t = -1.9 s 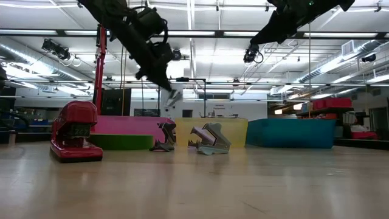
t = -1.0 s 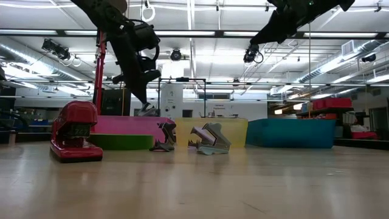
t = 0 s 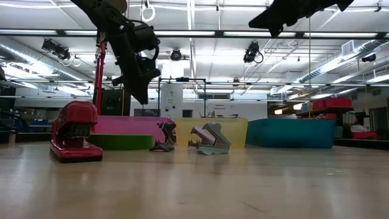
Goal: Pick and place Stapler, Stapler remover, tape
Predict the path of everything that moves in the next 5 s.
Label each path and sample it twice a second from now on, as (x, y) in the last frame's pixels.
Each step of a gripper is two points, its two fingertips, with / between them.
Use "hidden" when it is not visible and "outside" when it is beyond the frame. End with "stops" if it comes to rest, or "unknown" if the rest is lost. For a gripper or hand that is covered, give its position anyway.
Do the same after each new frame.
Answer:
robot's left gripper: (143, 103)/(146, 103) (143, 103)/(149, 103) (145, 101)/(151, 101) (146, 101)/(152, 101) (146, 101)/(152, 101) (146, 101)/(152, 101) (146, 101)/(152, 101) (150, 99)/(156, 99) stops
robot's right gripper: (250, 25)/(250, 25) (263, 13)/(263, 13) (269, 23)/(269, 23) (289, 30)/(289, 30) (294, 39)/(294, 39) (299, 44)/(299, 44) (305, 47)/(305, 47) (309, 42)/(309, 42) (313, 38)/(313, 38) (321, 26)/(321, 26) (322, 38)/(322, 38)

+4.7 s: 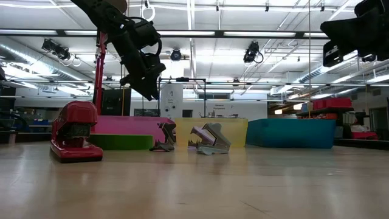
robot's left gripper: (150, 100)/(157, 99) (151, 100)/(157, 99) (150, 100)/(157, 99) (156, 98)/(161, 97) (171, 92)/(174, 90) (181, 78)/(178, 73) (160, 80)/(150, 75) (149, 91)/(147, 86) (145, 95)/(146, 88) (145, 96)/(145, 88) (144, 94)/(140, 86)
robot's right gripper: (323, 27)/(323, 27) (325, 42)/(325, 42) (317, 50)/(317, 50) stops

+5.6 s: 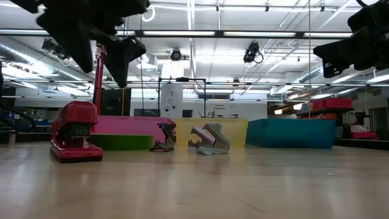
robot's left gripper: (121, 84)/(88, 71) (101, 78)/(49, 65) (108, 80)/(58, 76) (107, 80)/(57, 76) (101, 84)/(52, 78) (101, 84)/(51, 79) (102, 87)/(40, 81) (101, 100)/(37, 100) (104, 112)/(43, 114) (108, 118)/(50, 118) (101, 137)/(40, 138)

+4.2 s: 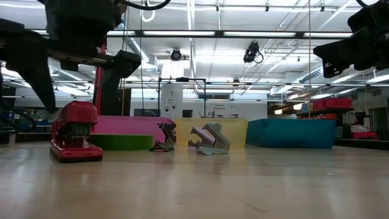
red stapler: (75, 133) (75, 133) (75, 133) (75, 133) (76, 133) (77, 133) (93, 105) (128, 75) (169, 54) (181, 57) (195, 32)
robot's left gripper: (109, 111)/(52, 110) (102, 135)/(40, 136) (101, 137)/(39, 138) (100, 137)/(41, 138) (90, 137)/(55, 138) (86, 137)/(56, 137) (97, 114)/(70, 111) (144, 61)/(125, 54) (179, 51)/(166, 49) (190, 55)/(181, 55) (204, 27)/(199, 28)

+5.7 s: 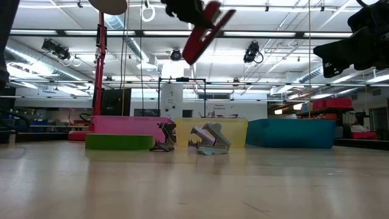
red stapler: (206, 33) (207, 71) (208, 109) (206, 123) (206, 128) hidden hidden hidden hidden hidden hidden
robot's left gripper: (213, 27)/(210, 27) (215, 88)/(209, 91) (215, 111)/(208, 114) (213, 124)/(207, 127) (213, 126)/(206, 130) (212, 122)/(202, 129) (217, 88)/(210, 91) (211, 76)/(206, 74) (206, 76)/(205, 75) (213, 74)/(213, 74) (211, 75)/(211, 75)

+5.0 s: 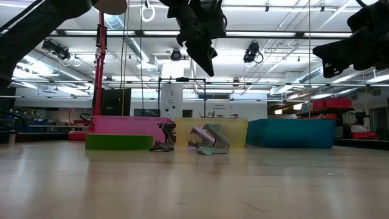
robot's left gripper: (211, 75)/(211, 75) (201, 97)/(201, 97) (179, 105)/(179, 105) (167, 107)/(167, 107) (156, 109)/(156, 109) (134, 111)/(133, 111) (115, 121)/(115, 121) (126, 121)/(112, 121) (124, 127)/(98, 128) (110, 142)/(84, 145) (111, 146)/(84, 150)

